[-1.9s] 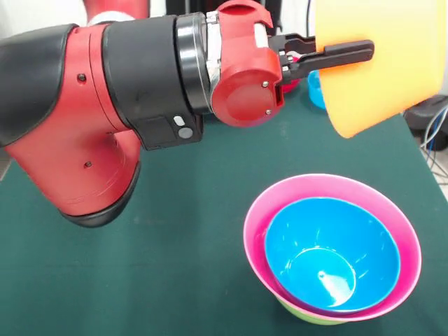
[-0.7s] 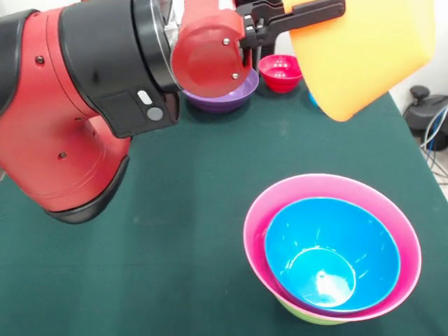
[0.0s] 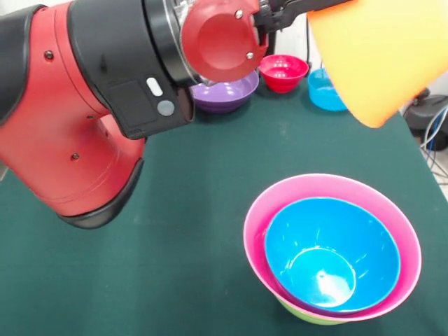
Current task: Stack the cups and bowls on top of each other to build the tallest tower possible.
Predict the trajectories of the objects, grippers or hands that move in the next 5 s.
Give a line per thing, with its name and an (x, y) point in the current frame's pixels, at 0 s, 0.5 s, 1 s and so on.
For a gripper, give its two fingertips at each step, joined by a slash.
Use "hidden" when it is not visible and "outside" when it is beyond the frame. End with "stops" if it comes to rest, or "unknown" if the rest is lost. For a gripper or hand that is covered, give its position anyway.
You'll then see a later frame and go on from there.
large orange bowl: (379, 31) (399, 20) (406, 11) (389, 15) (369, 36) (345, 57) (316, 79) (305, 107) (282, 96) (289, 112) (311, 159)
robot gripper: (364, 0)/(352, 0) outside outside (346, 0)/(336, 0) (337, 4)/(327, 6) (328, 9)/(318, 13) (330, 13)/(318, 16) (327, 18)/(316, 21) (325, 21)/(314, 25) (326, 38)/(315, 40) (331, 82)/(323, 74)

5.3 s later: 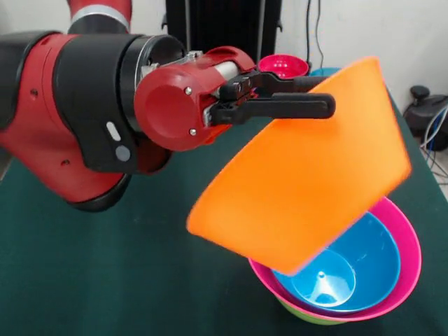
large orange bowl: (304, 172) (344, 252) (343, 237) (339, 235) stops
robot gripper: (334, 106)/(332, 85) (435, 66)/(438, 52) (447, 39)/(447, 28) (447, 15)/(447, 8) (447, 9)/(447, 2) (447, 92)/(447, 81) (432, 196)/(429, 181) (378, 226)/(375, 208) (300, 195)/(310, 177) (241, 129)/(266, 116) (136, 69)/(178, 65)

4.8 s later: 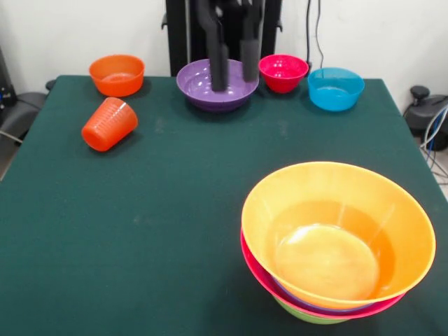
robot gripper: (219, 90)/(251, 81) (64, 51)/(111, 52) (6, 47)/(29, 52) (0, 59)/(31, 64) (6, 87)/(50, 90) (41, 100)/(79, 103) (63, 108)/(97, 109) (70, 94)/(103, 96) (68, 81)/(100, 82) (67, 73)/(98, 75) (71, 69)/(102, 72)

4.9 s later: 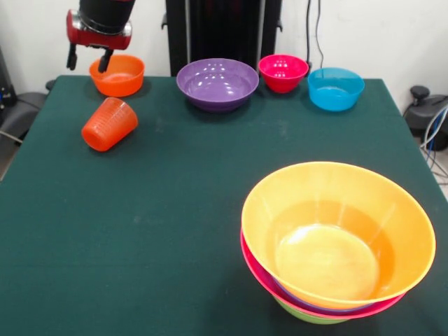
small orange bowl: (117, 75) (117, 75) (117, 75) (117, 75) (125, 73) (134, 67) (137, 64) (134, 64) (131, 70) (122, 76) (119, 79)
robot gripper: (71, 69)/(102, 72) (76, 65)/(106, 67) (87, 54)/(116, 56) (103, 50)/(130, 51) (118, 70)/(142, 69) (127, 70)/(150, 70) (130, 71)/(153, 70) (126, 70)/(150, 70) (120, 72)/(143, 72) (107, 80)/(131, 80) (97, 83)/(123, 84)

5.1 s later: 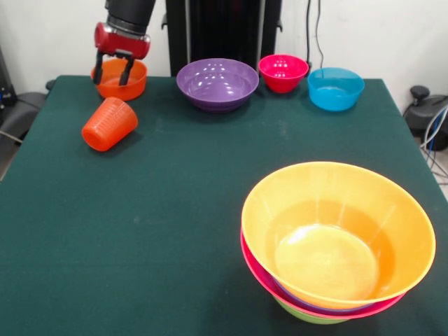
small orange bowl: (119, 79) (119, 81) (119, 81) (125, 78) (134, 82) (137, 83) (137, 85) (131, 79) (122, 58) (120, 36) (140, 29)
robot gripper: (96, 83)/(122, 85) (94, 85)/(121, 86) (102, 90)/(127, 85) (97, 94)/(125, 91) (106, 97)/(129, 94) (108, 97)/(122, 94) (106, 95)/(119, 92) (100, 81)/(111, 78) (88, 57)/(99, 55) (81, 33)/(94, 31) (99, 25)/(113, 23)

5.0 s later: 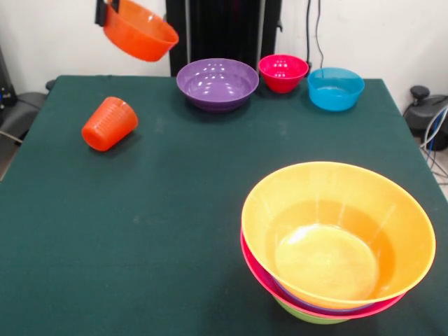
small orange bowl: (140, 29) (182, 26) (224, 20) (255, 26) (290, 48) (307, 76) (329, 117) (361, 137) (394, 137) (404, 132) (400, 136)
robot gripper: (99, 25)/(113, 23) (139, 24)/(153, 21) (176, 17)/(191, 14) (202, 24)/(219, 21) (232, 55)/(252, 50) (244, 85)/(265, 78) (261, 135)/(282, 126) (293, 164)/(316, 155) (329, 170)/(352, 161) (336, 167)/(361, 157) (327, 172)/(353, 161)

